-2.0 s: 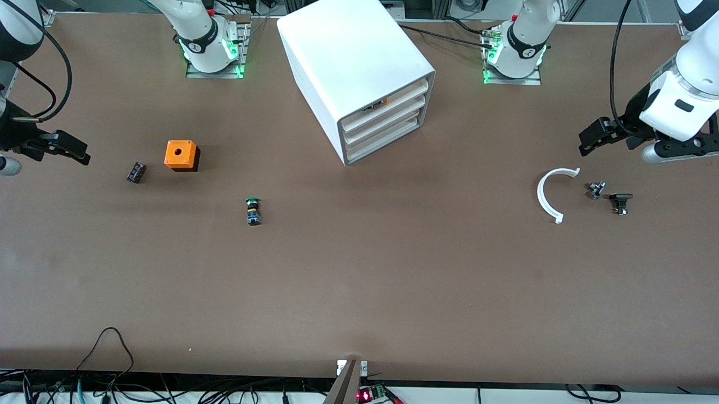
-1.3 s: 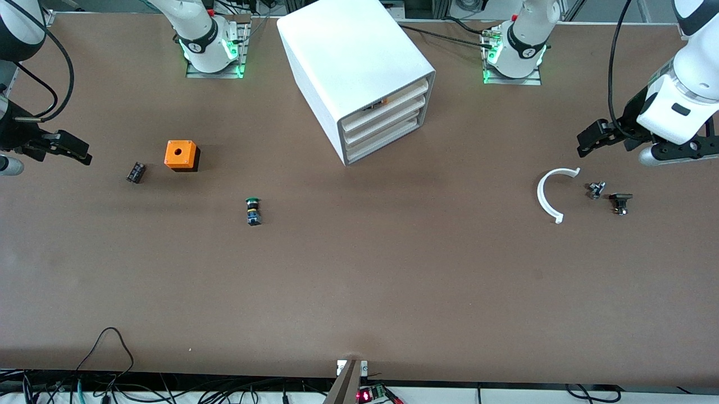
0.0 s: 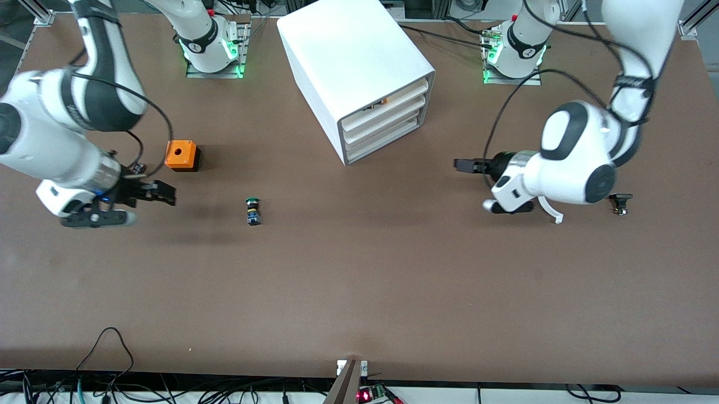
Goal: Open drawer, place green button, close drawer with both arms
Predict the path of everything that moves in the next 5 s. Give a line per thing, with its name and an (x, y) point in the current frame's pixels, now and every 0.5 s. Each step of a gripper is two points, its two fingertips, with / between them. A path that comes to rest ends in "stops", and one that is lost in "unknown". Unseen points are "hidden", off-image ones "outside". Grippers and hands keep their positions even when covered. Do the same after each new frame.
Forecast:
green push button: (253, 211) (253, 211) (253, 211) (253, 211) (253, 211) (253, 211) (253, 211) (251, 217) (249, 225) (260, 226) (293, 214)
white drawer: (371, 120) (371, 120) (371, 120) (371, 120) (371, 120) (374, 123) (391, 142) stops
robot's left gripper: (459, 163)/(487, 163) (403, 152)/(420, 155) (394, 134)/(409, 139) (390, 125)/(403, 130) (392, 130)/(397, 132) (396, 135)/(401, 137) (421, 167)/(427, 169) (469, 197)/(490, 207) (551, 163)/(583, 179) (601, 147)/(646, 156) (593, 151)/(639, 158)
robot's right gripper: (132, 202)/(168, 201) (191, 221)/(225, 218) (222, 222)/(254, 218) (234, 216)/(264, 212) (240, 213)/(269, 208) (243, 215)/(269, 210) (248, 215)/(261, 213) (249, 215)/(259, 214) (247, 222)/(257, 221) (247, 230)/(258, 231) (293, 212)/(304, 216)

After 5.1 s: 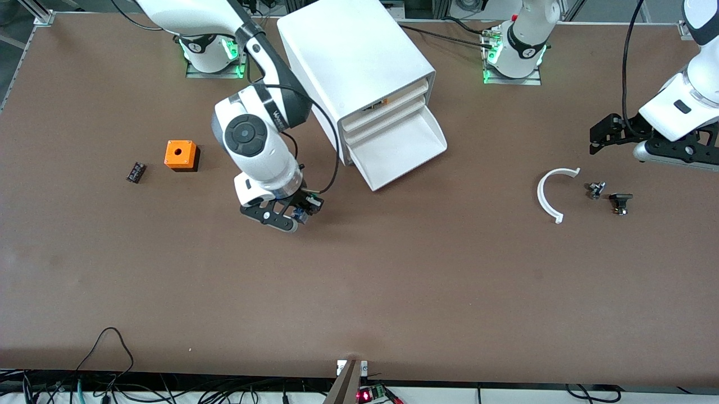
green push button: (303, 210) (325, 197) (341, 186) (357, 180) (369, 172) (381, 164) (386, 159) stops
robot's left gripper: (593, 151)/(638, 158) (592, 151)/(637, 158) (591, 151)/(636, 158) (591, 150)/(636, 158) (591, 150)/(636, 158) (591, 150)/(636, 158) (591, 150)/(636, 158) (591, 151)/(636, 158) (582, 162)/(625, 169) (512, 194)/(548, 191) (457, 207)/(485, 198)
robot's right gripper: (299, 208)/(310, 212) (321, 195)/(331, 201) (338, 184)/(348, 191) (356, 180)/(365, 187) (368, 172)/(375, 179) (383, 161)/(390, 169) (387, 155)/(394, 162) (380, 159)/(390, 170) (373, 154)/(392, 179) (342, 167)/(357, 197) (282, 185)/(301, 216)

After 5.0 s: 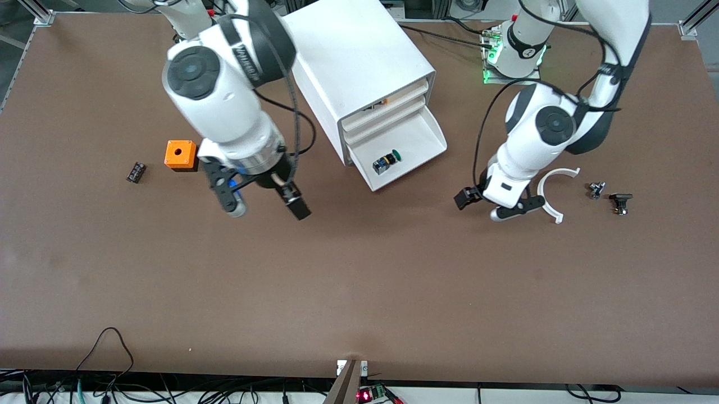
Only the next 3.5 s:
white drawer: (394, 145) (394, 145) (388, 138) (380, 129) (371, 121) stops
robot's left gripper: (459, 207)/(487, 198) (432, 200)/(457, 190) (408, 176)/(433, 167) (390, 147)/(417, 141) (393, 142)/(420, 136) (430, 181)/(458, 169) (503, 159)/(542, 151) (592, 138)/(638, 137)
robot's right gripper: (286, 184)/(305, 215) (219, 199)/(245, 224) (157, 212)/(189, 227) (94, 204)/(132, 211) (36, 166)/(82, 167) (37, 146)/(81, 148) (35, 129)/(77, 134) (37, 130)/(79, 134)

